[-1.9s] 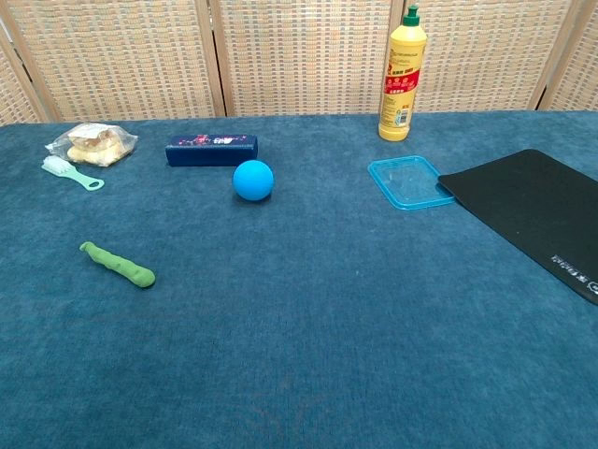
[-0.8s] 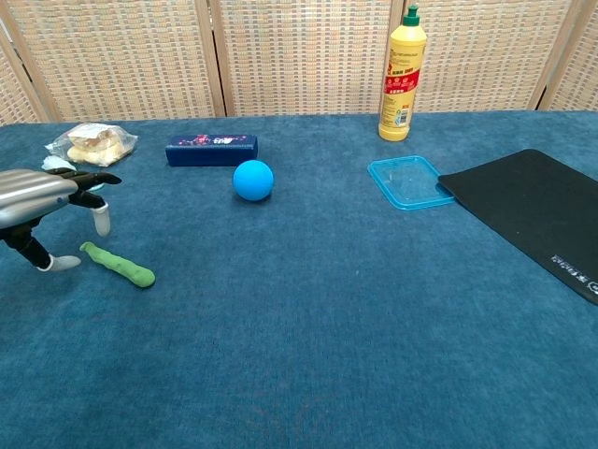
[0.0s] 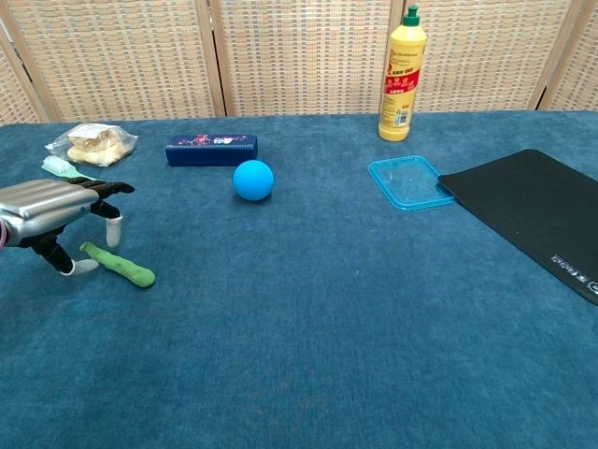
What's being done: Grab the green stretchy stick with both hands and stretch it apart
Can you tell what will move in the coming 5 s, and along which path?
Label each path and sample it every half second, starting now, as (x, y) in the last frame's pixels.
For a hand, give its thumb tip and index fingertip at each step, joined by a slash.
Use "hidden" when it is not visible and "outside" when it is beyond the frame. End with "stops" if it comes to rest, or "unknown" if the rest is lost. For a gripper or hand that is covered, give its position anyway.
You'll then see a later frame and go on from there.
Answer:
green stretchy stick: (119, 265) (121, 263) (125, 260) (134, 218) (225, 166) (321, 157) (355, 164) (370, 170) (375, 172) (376, 169) (378, 162)
left robot hand: (96, 264)/(113, 246) (104, 265)/(116, 252) (109, 263)/(117, 253) (121, 230)/(126, 218) (211, 193)/(213, 177) (304, 189)/(304, 172) (335, 195)/(334, 179) (349, 201)/(348, 186) (356, 205)/(355, 189) (358, 205)/(357, 188) (356, 199)/(354, 184)
right robot hand: outside outside outside outside (581, 151)/(511, 57) (477, 154)/(418, 88) (424, 165)/(377, 113) (401, 169)/(367, 130) (395, 164)/(377, 139) (393, 161)/(385, 144) (397, 153)/(390, 137)

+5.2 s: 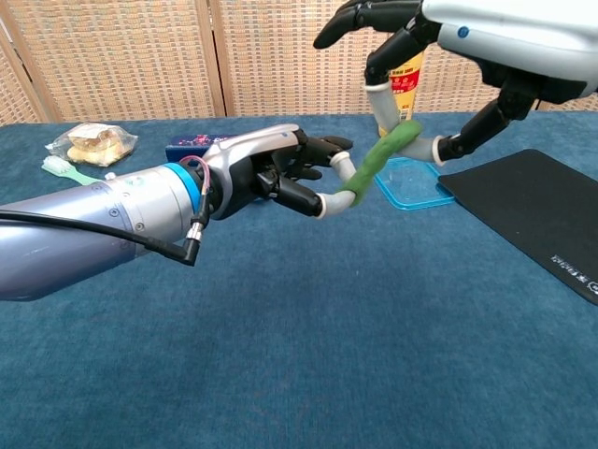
green stretchy stick: (378, 158) (367, 132) (348, 109) (334, 88) (321, 63) (334, 41) (387, 23) (420, 28) (470, 59) (591, 162) hidden
left robot hand: (354, 195)/(352, 181) (295, 172)/(295, 161) (208, 153)/(210, 144) (117, 133)/(121, 124) (67, 118)/(72, 109) outside outside outside outside outside outside
right robot hand: (399, 148)/(392, 132) (436, 106)/(434, 89) (480, 77)/(481, 62) (543, 52)/(545, 37) (579, 33)/(583, 18) outside outside outside outside outside outside

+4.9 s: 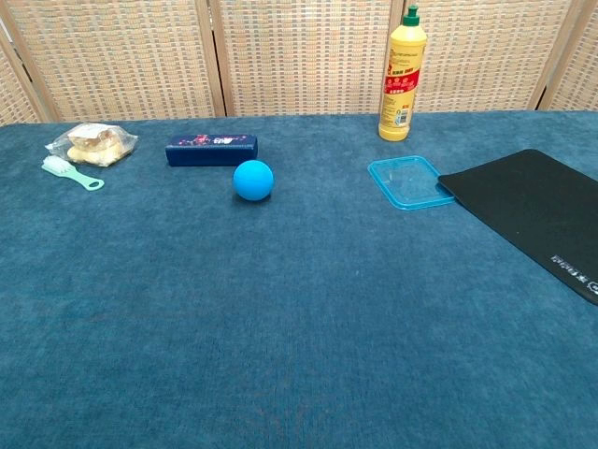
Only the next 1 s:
green stretchy stick: hidden (4, 168) (414, 192)

